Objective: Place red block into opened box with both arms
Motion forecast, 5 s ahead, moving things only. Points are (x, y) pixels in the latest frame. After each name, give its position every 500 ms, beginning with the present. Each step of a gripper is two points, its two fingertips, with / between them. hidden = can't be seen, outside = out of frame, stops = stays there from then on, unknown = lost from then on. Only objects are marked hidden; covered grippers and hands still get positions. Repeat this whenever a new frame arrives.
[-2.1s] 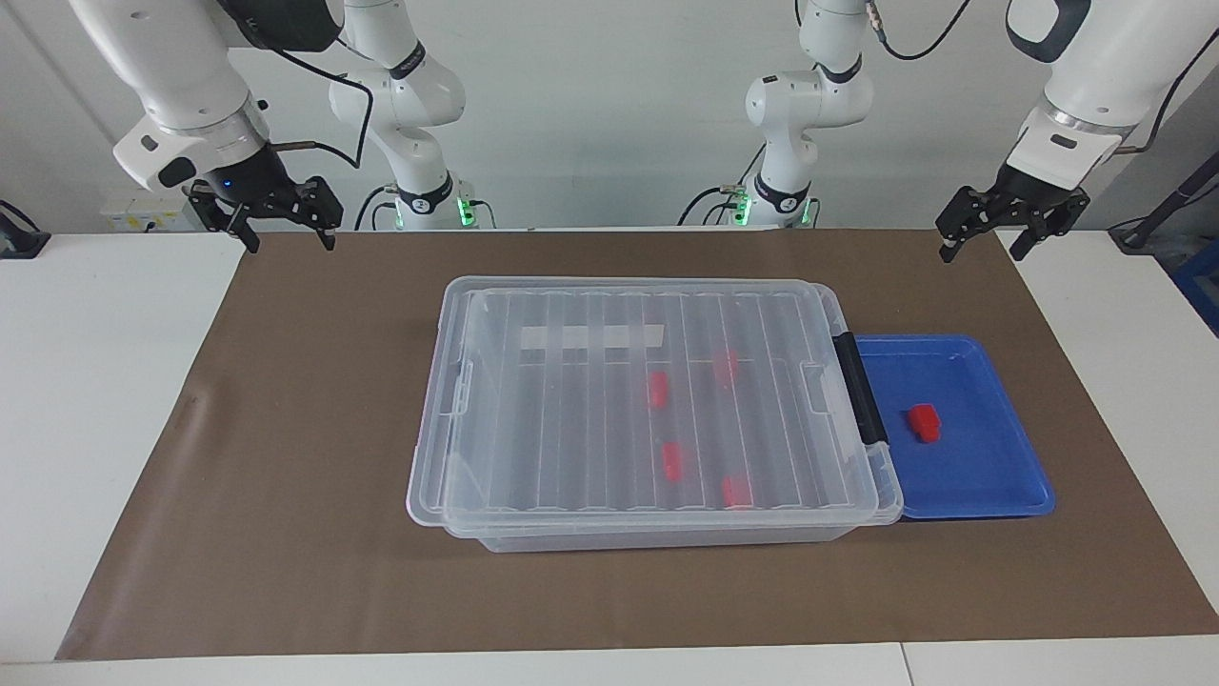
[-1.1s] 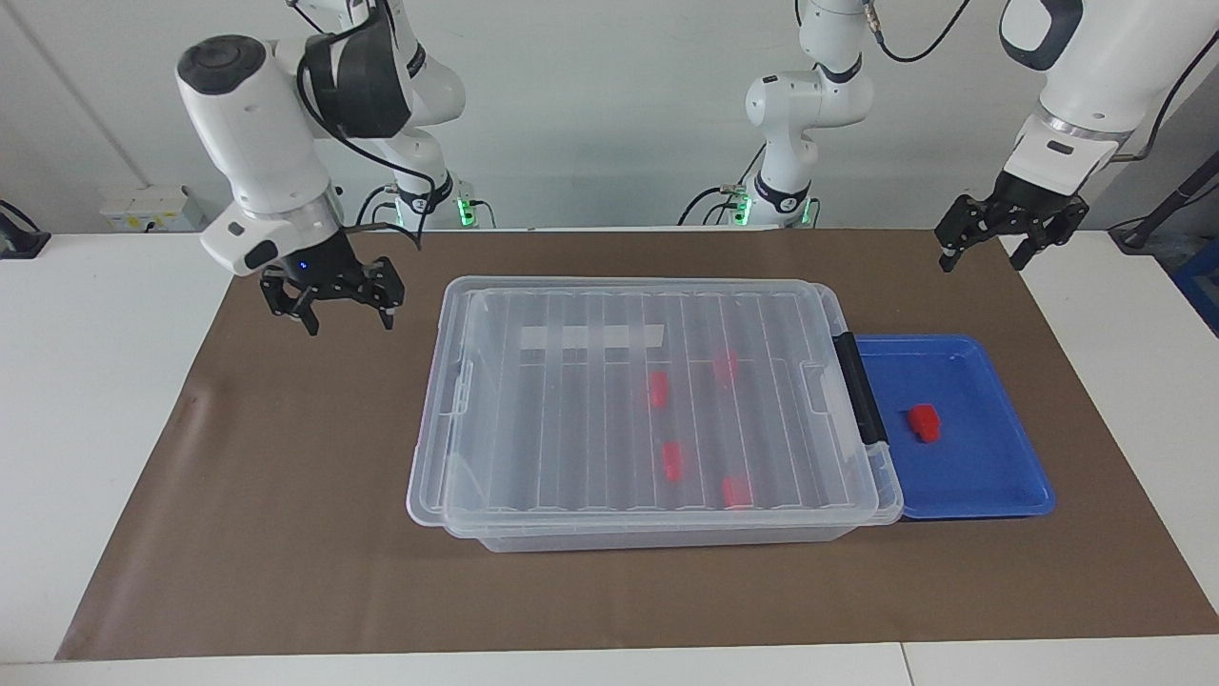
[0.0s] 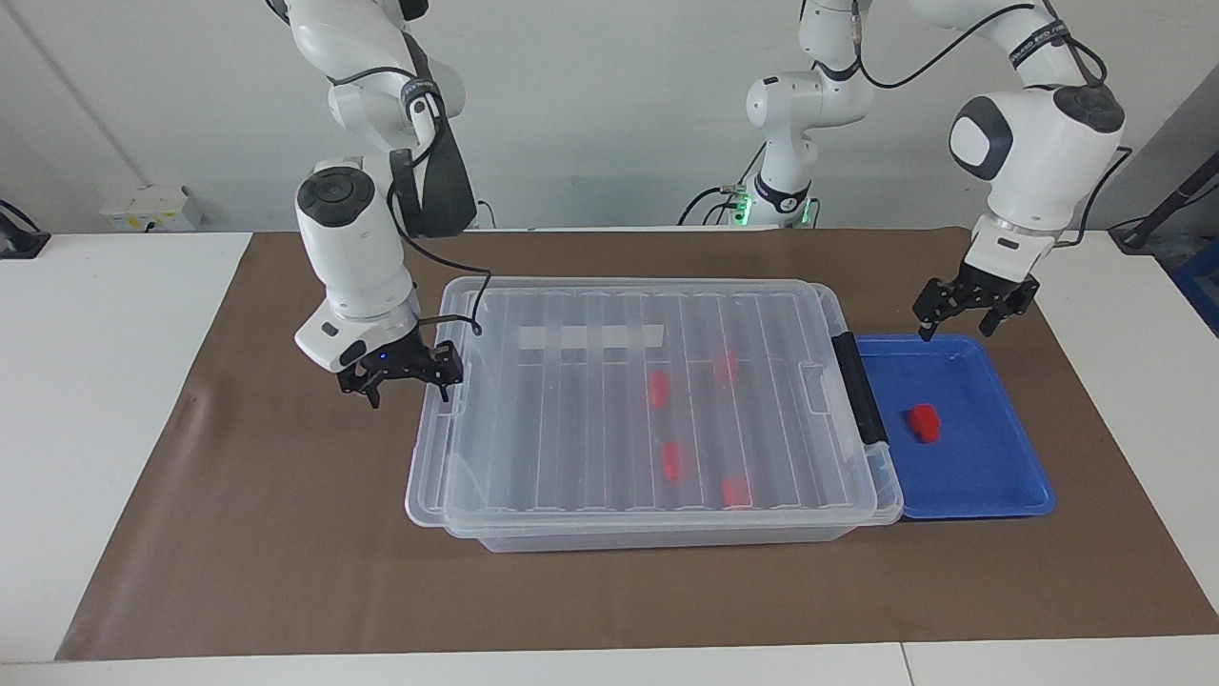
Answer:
clear plastic box lid: (642, 400) (617, 400) (577, 400) (545, 400) (518, 400) (501, 400) stops
red block: (924, 421) (924, 421) (924, 421) (928, 423) (939, 422) (954, 398) (938, 359) (870, 348) (815, 369) (789, 404) (769, 429)
robot's left gripper: (929, 336)/(986, 331) (916, 372)/(968, 366) (909, 409)/(958, 404) (909, 424)/(951, 419) (921, 426)/(939, 424) (942, 400)/(962, 398) (928, 349)/(948, 345) (859, 342)/(878, 336) (790, 373)/(808, 368) (773, 405)/(791, 401) (753, 436)/(771, 432)
robot's right gripper: (378, 403)/(442, 398) (351, 405)/(416, 403) (311, 402)/(377, 404) (281, 397)/(348, 401) (250, 389)/(318, 394) (230, 383)/(299, 388) (229, 382)/(298, 387) (224, 353)/(296, 358) (236, 272)/(305, 278) stops

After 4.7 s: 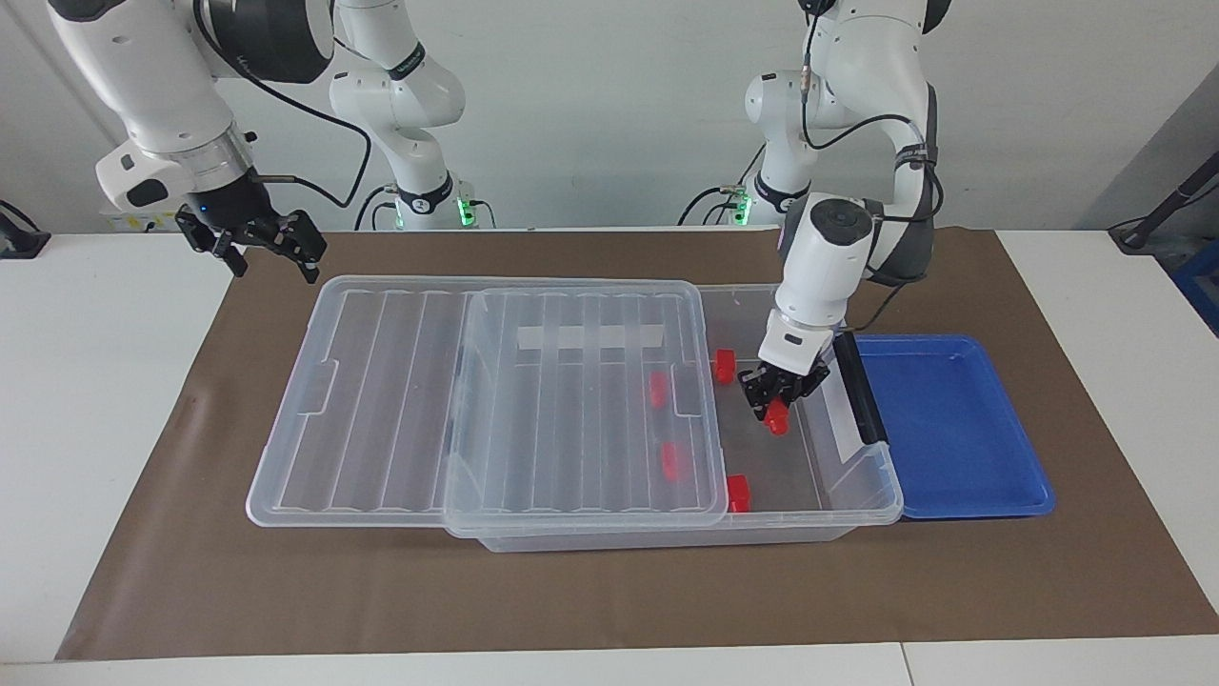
clear plastic box lid: (497, 400) (497, 400) (497, 400) (497, 400) (497, 400) (497, 400) (497, 400) (510, 400) (551, 400) (607, 400) (636, 400)
red block: (775, 415) (765, 439) stops
robot's left gripper: (762, 417)/(780, 414) (750, 442)/(768, 438) (745, 445)/(779, 437) (735, 437)/(781, 420) (752, 385)/(801, 363) (826, 305)/(884, 285) (926, 280)/(990, 268) (908, 282)/(972, 273) (909, 281)/(973, 273) (913, 281)/(977, 273) (933, 281)/(996, 271)
robot's right gripper: (243, 271)/(310, 278) (243, 271)/(310, 278) (252, 272)/(320, 277) (239, 271)/(306, 278) (241, 271)/(308, 278) (215, 314)/(246, 315) (246, 396)/(247, 396) (289, 406)/(290, 406) (333, 407)/(333, 407) (391, 406)/(392, 405) (419, 402)/(420, 402)

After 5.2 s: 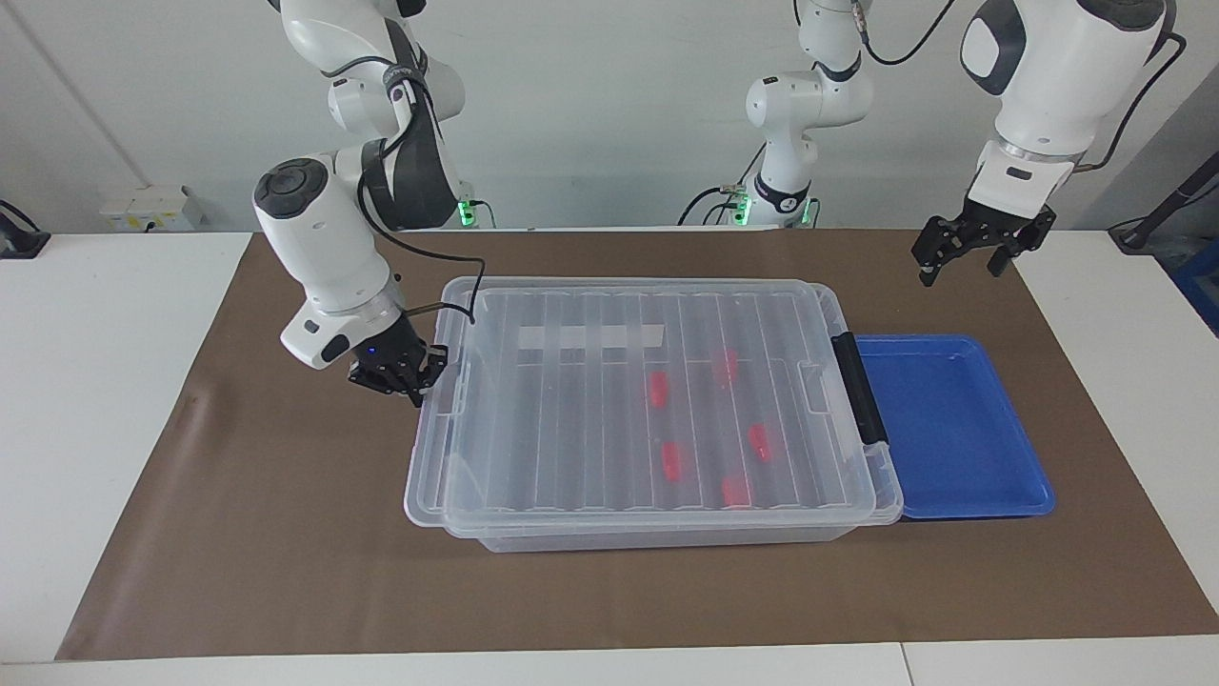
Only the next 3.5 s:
robot's right gripper: (420, 402)/(421, 402) (424, 401)/(425, 401) (412, 403)/(421, 402) (288, 340)/(353, 339) (255, 257)/(323, 258) stops

